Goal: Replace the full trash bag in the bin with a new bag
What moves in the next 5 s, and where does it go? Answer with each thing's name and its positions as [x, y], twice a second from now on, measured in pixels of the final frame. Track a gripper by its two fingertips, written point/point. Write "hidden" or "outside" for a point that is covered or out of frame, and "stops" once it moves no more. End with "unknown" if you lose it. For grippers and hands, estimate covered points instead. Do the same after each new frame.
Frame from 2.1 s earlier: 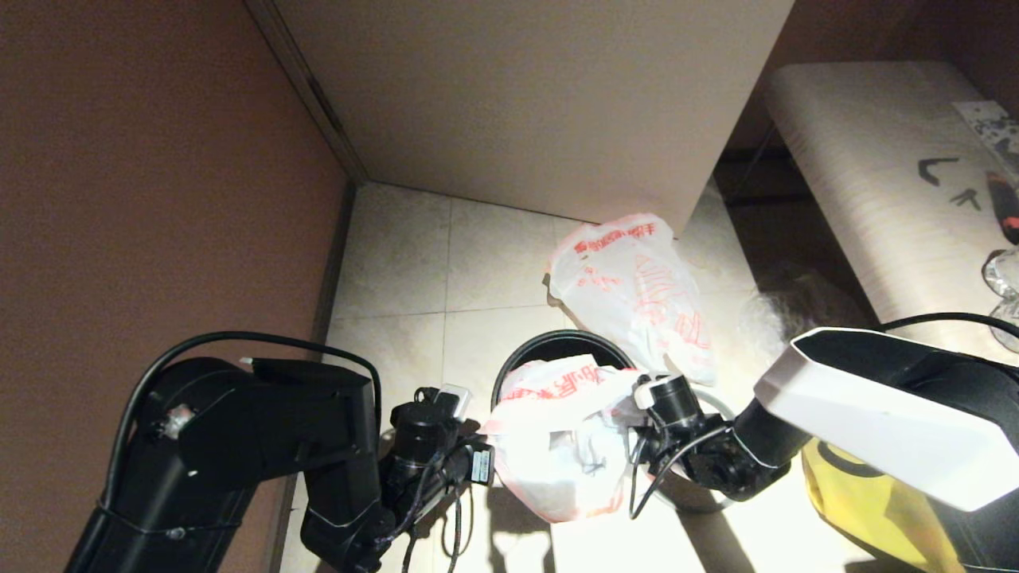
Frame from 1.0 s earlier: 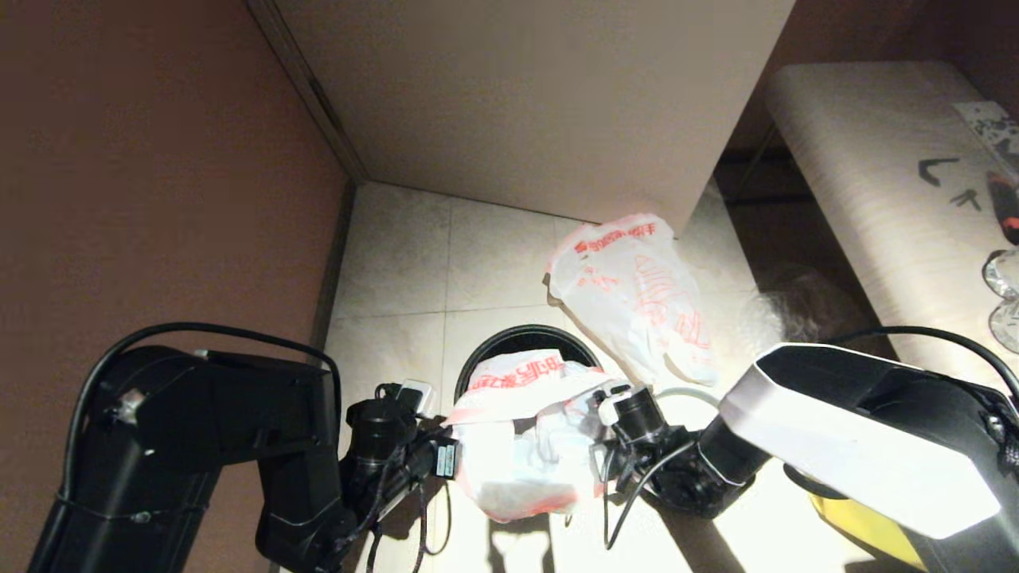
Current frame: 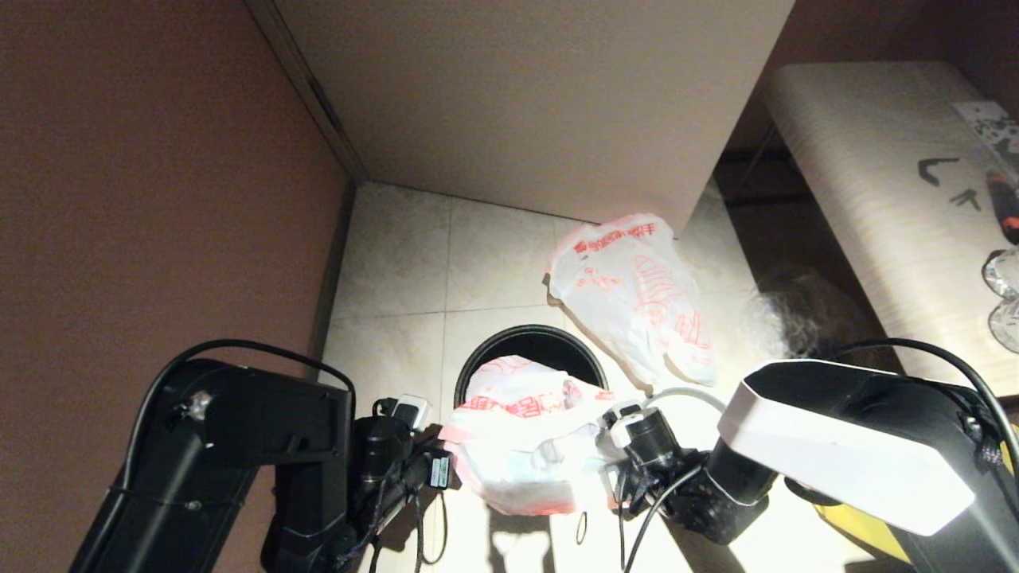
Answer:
white plastic bag with red print: [529, 435] [523, 424] [517, 414] [519, 411] [519, 407] [519, 407] [519, 407] [525, 407] [533, 407] [537, 405] [529, 410]
black round trash bin: [530, 401] [523, 394] [516, 387] [517, 385] [519, 382] [519, 382] [519, 382] [523, 381] [531, 378] stops
robot's left gripper: [440, 441]/[441, 441] [436, 409]/[437, 409] [440, 422]/[441, 422] [432, 413]/[433, 413] [420, 420]/[445, 422] [402, 440]/[451, 440] [420, 438]/[475, 430] [447, 425]/[502, 414] [470, 417]/[502, 410] [482, 413]/[489, 411] [468, 412]/[475, 410]
robot's right gripper: [628, 459]/[629, 459] [612, 417]/[613, 417] [603, 413]/[604, 413] [604, 411]/[605, 410] [604, 414]/[605, 414] [606, 414]/[607, 413] [604, 408]/[605, 408] [603, 411]/[604, 411] [596, 412]/[597, 411] [595, 410]/[596, 410] [570, 429]/[593, 417]

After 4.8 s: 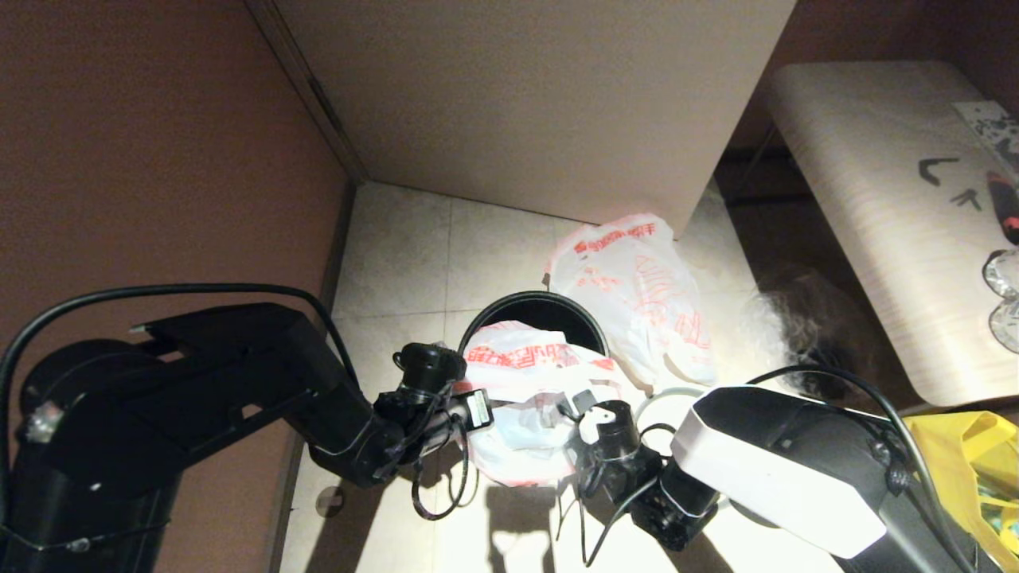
white plastic bag with red print: [533, 404] [524, 419] [514, 434] [510, 439] [505, 438] [502, 435] [502, 426] [502, 421] stops
black round trash bin: [533, 368] [527, 380] [520, 393] [518, 398] [512, 398] [510, 396] [511, 388] stops
robot's left gripper: [474, 409]/[482, 407] [463, 414]/[469, 412] [449, 421]/[455, 419] [447, 425]/[453, 422] [442, 427]/[448, 425] [438, 423]/[444, 421] [442, 412]/[447, 409] stops
robot's right gripper: [582, 417]/[591, 413] [577, 450]/[613, 427] [569, 480]/[617, 438] [552, 481]/[605, 437] [545, 470]/[603, 436] [540, 467]/[601, 441] [539, 449]/[601, 433] [537, 442]/[600, 429] [546, 450]/[607, 437] [539, 459]/[599, 446] [530, 449]/[587, 440]

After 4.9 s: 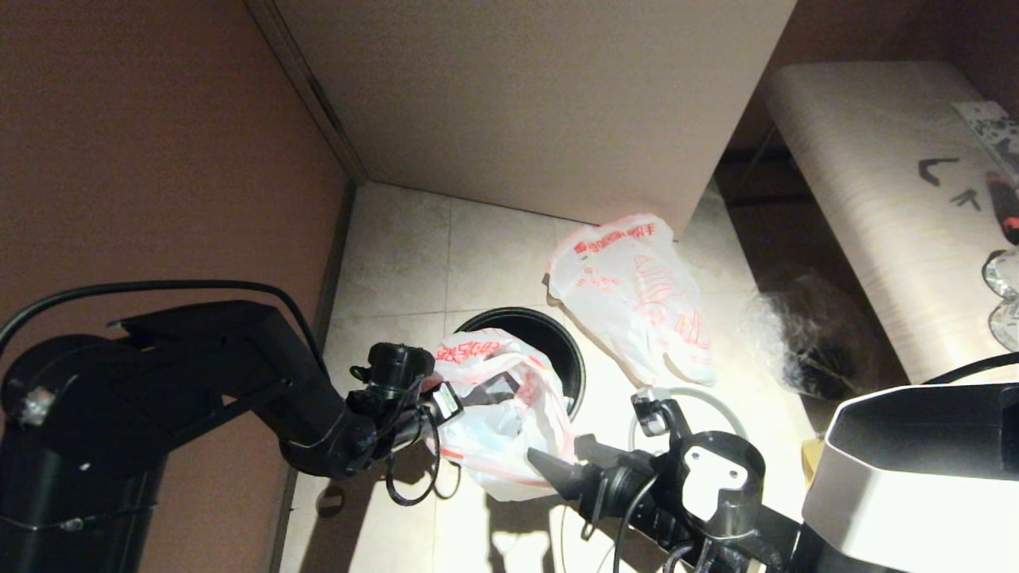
robot's right gripper: [529, 451]/[587, 441] [534, 439]/[590, 433] [534, 439]/[588, 434] [537, 441]/[589, 436] [561, 421]/[615, 413] [566, 412]/[613, 398] [565, 396]/[566, 396] [556, 414]/[557, 414] [550, 447]/[551, 446] [546, 478]/[547, 477] [549, 501]/[550, 501]

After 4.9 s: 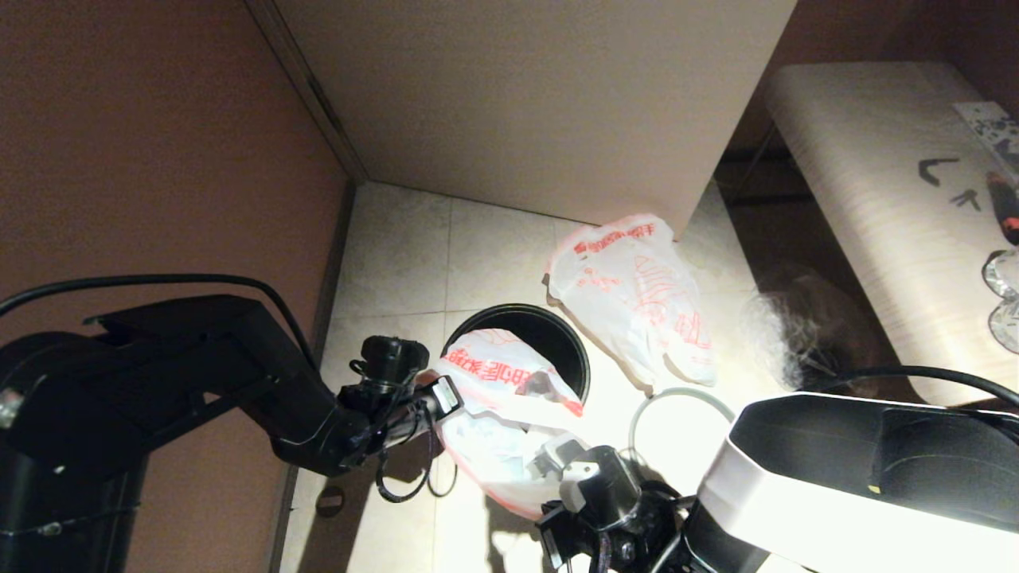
white plastic bag with red print: [508, 425] [511, 412] [513, 405] [514, 402] [514, 407] [514, 419] [514, 431] stops
black round trash bin: [514, 380] [517, 382] [519, 382] [517, 380] [515, 386] [514, 400] [513, 414] stops
robot's left gripper: [448, 403]/[453, 400] [452, 405]/[457, 402] [454, 407]/[459, 404] [459, 415]/[464, 412] [460, 427]/[465, 425] [458, 448]/[464, 446] stops
robot's right gripper: [548, 502]/[549, 501] [561, 466]/[562, 465] [584, 434]/[585, 434] [592, 394]/[593, 394] [600, 377]/[601, 376] [604, 363]/[605, 363] [606, 362]/[607, 362] [606, 354]/[607, 354] [601, 363]/[602, 363] [577, 415]/[578, 414] [537, 440]/[538, 439]

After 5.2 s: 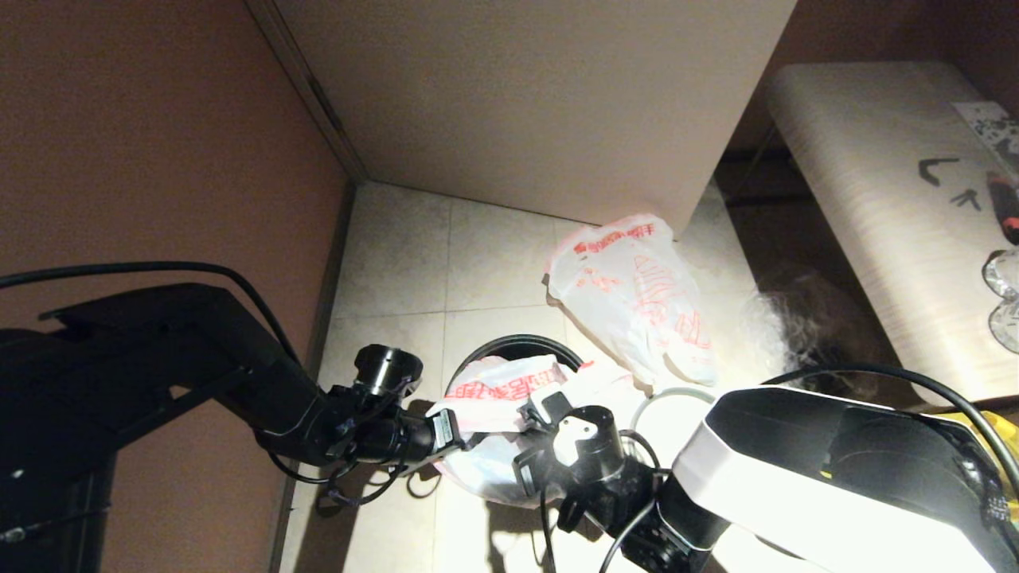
white plastic bag with red print: [519, 430] [526, 435] [533, 440] [538, 445] [539, 451] stops
black round trash bin: [519, 414] [524, 423] [529, 432] [534, 441] [535, 447] stops
robot's left gripper: [457, 450]/[462, 448] [459, 453]/[464, 450] [465, 464]/[471, 462] [467, 475]/[473, 473] [467, 481]/[473, 480] [467, 480]/[472, 479] [466, 475]/[471, 474] [464, 467]/[469, 466] [464, 469]/[470, 468] [467, 470]/[473, 469] [472, 474]/[478, 473]
robot's right gripper: [525, 429]/[526, 428] [514, 367]/[516, 366] [520, 344]/[521, 344] [531, 342]/[533, 341] [543, 345]/[544, 345] [553, 355]/[554, 355] [574, 363]/[575, 363] [586, 371]/[586, 370] [561, 352]/[562, 351] [535, 365]/[536, 365] [509, 368]/[510, 367]

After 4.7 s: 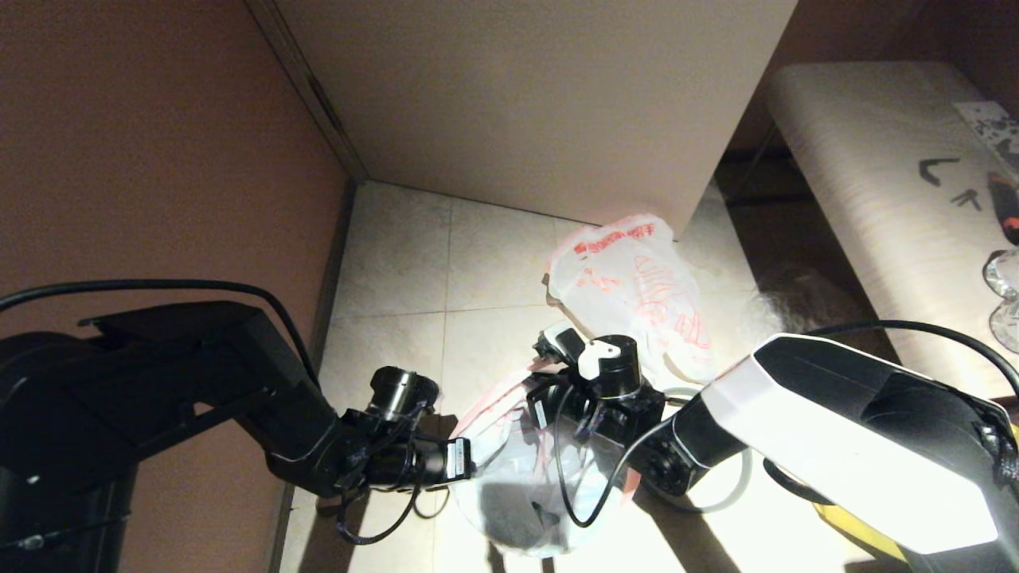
white plastic bag with red print: [541, 457] [546, 458] [550, 458] [549, 458] [541, 456] [527, 435] [512, 412] [505, 407] stops
black round trash bin: [537, 452] [540, 454] [543, 455] [543, 454] [537, 451] [526, 432] [514, 411] [509, 408] stops
robot's left gripper: [467, 470]/[473, 469] [473, 474]/[479, 474] [474, 474]/[480, 473] [473, 475]/[478, 474] [470, 465]/[476, 464] [445, 420]/[450, 418] [439, 427]/[444, 425] [425, 438]/[454, 429] [401, 452]/[450, 443] [423, 419]/[426, 418] [448, 396]/[449, 396]
robot's right gripper: [525, 373]/[526, 372] [505, 356]/[506, 355] [525, 358]/[526, 357] [530, 355]/[530, 354] [534, 383]/[535, 382] [589, 384]/[590, 384] [641, 384]/[642, 384] [627, 389]/[628, 389] [623, 390]/[624, 389] [594, 363]/[595, 362] [566, 360]/[567, 360]

